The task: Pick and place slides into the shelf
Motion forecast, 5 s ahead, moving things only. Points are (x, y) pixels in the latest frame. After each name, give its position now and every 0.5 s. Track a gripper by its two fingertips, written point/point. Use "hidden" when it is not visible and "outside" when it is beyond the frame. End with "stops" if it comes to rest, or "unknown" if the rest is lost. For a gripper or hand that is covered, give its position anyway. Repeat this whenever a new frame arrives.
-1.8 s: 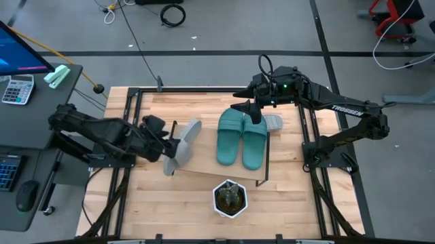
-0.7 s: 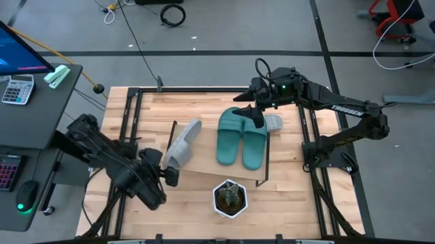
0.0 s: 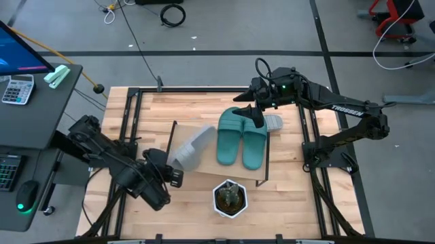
light grey slide sandal: (193, 148) (198, 142) (198, 127) (182, 123) (166, 115) (170, 129) (177, 150) (179, 159) (181, 161) stops
robot's left gripper: (171, 168)/(172, 168) (185, 166)/(186, 166) (192, 156)/(193, 156) (171, 162)/(172, 163) (158, 142)/(158, 143) (166, 157)/(166, 157) (170, 178)/(170, 178) (175, 187)/(174, 186) (178, 186)/(178, 186) (175, 191)/(174, 191) (177, 188)/(177, 188)
robot's right gripper: (232, 112)/(233, 100) (232, 112)/(233, 101) (232, 112)/(233, 102) (230, 106)/(232, 99) (229, 105)/(232, 98) (228, 105)/(232, 99) (228, 105)/(232, 98) (228, 105)/(232, 98) (228, 107)/(232, 100) (228, 111)/(231, 104) (228, 117)/(230, 109)

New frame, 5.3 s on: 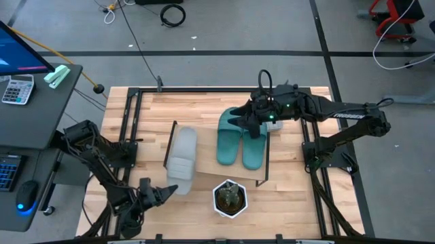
robot's left gripper: (178, 187)/(177, 187) (179, 186)/(178, 186) (180, 187)/(180, 186) (182, 185)/(181, 184) (183, 184)/(181, 181) (180, 182)/(180, 181) (179, 183)/(178, 183) (181, 180)/(180, 180) stops
robot's right gripper: (228, 121)/(230, 113) (228, 122)/(230, 114) (228, 125)/(229, 117) (228, 128)/(229, 119) (229, 131)/(229, 122) (229, 133)/(229, 125) stops

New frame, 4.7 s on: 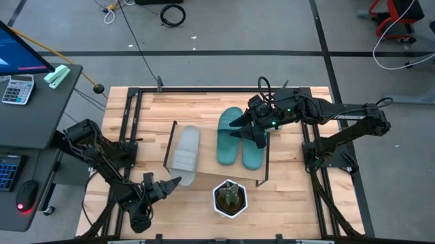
robot's left gripper: (182, 179)/(181, 178) (180, 183)/(181, 184) (170, 209)/(169, 209) (179, 207)/(177, 211) (189, 180)/(179, 192) (182, 135)/(175, 147) (184, 130)/(180, 142) stops
robot's right gripper: (230, 134)/(229, 125) (230, 136)/(229, 127) (233, 140)/(232, 131) (235, 141)/(234, 132) (250, 122)/(252, 113) (290, 127)/(291, 116) (293, 132)/(296, 121) (287, 136)/(291, 127) (285, 137)/(293, 132) (279, 120)/(287, 122) (275, 124)/(283, 129)

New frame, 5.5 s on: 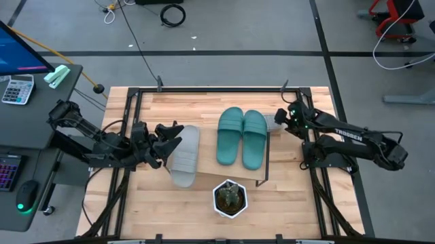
light grey slide sandal: (260, 123) (260, 123) (260, 123) (257, 116) (259, 96) (259, 71) (249, 66) (231, 73) (219, 75) (217, 76) (215, 76)
robot's left gripper: (183, 127)/(180, 139) (183, 127)/(180, 139) (183, 127)/(180, 139) (183, 128)/(181, 139) (183, 127)/(181, 139) (184, 121)/(183, 132) (185, 98)/(180, 100) (191, 87)/(187, 89) (193, 90)/(188, 93) stops
robot's right gripper: (275, 122)/(285, 129) (270, 120)/(280, 128) (274, 121)/(279, 124) (274, 112)/(276, 114) (279, 95)/(280, 96) (284, 70)/(284, 71) (283, 55)/(283, 55) (259, 59)/(259, 59) (247, 55)/(247, 55) (243, 58)/(243, 58) (244, 58)/(244, 58)

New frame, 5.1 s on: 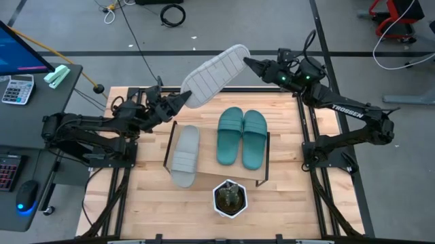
light grey slide sandal: (214, 77) (204, 70) (202, 95) (194, 112) (194, 134) (192, 137) (193, 127) (199, 129) stops
robot's left gripper: (192, 91)/(191, 92) (184, 88)/(184, 89) (183, 108)/(183, 109) (177, 119)/(178, 121) (185, 143)/(186, 145) (183, 147)/(184, 149) (182, 139)/(183, 141) (189, 145)/(190, 147) (194, 137)/(195, 140) stops
robot's right gripper: (244, 58)/(244, 58) (249, 65)/(246, 63) (261, 70)/(261, 68) (259, 72)/(261, 71) (258, 75)/(260, 74) (254, 91)/(255, 86) (245, 111)/(245, 97) (232, 125)/(232, 109) (223, 139)/(219, 123) (211, 140)/(206, 122) (209, 136)/(206, 114)

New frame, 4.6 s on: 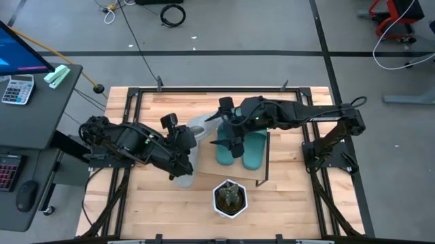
light grey slide sandal: (202, 127) (203, 129) (203, 131) (202, 135) (201, 141) (201, 145) stops
robot's left gripper: (194, 138)/(195, 141) (194, 138)/(195, 141) (194, 138)/(195, 141) (194, 134)/(196, 144) (169, 136)/(169, 144) (167, 153)/(168, 160) (169, 173)/(171, 177) (160, 167)/(160, 168) (166, 162)/(166, 161) (170, 169)/(168, 165) (182, 176)/(181, 176)
robot's right gripper: (210, 142)/(205, 121) (208, 138)/(205, 117) (204, 138)/(202, 128) (204, 134)/(202, 130) (204, 148)/(202, 145) (208, 156)/(205, 154) (208, 156)/(205, 154) (209, 157)/(206, 154) (206, 157)/(203, 154) stops

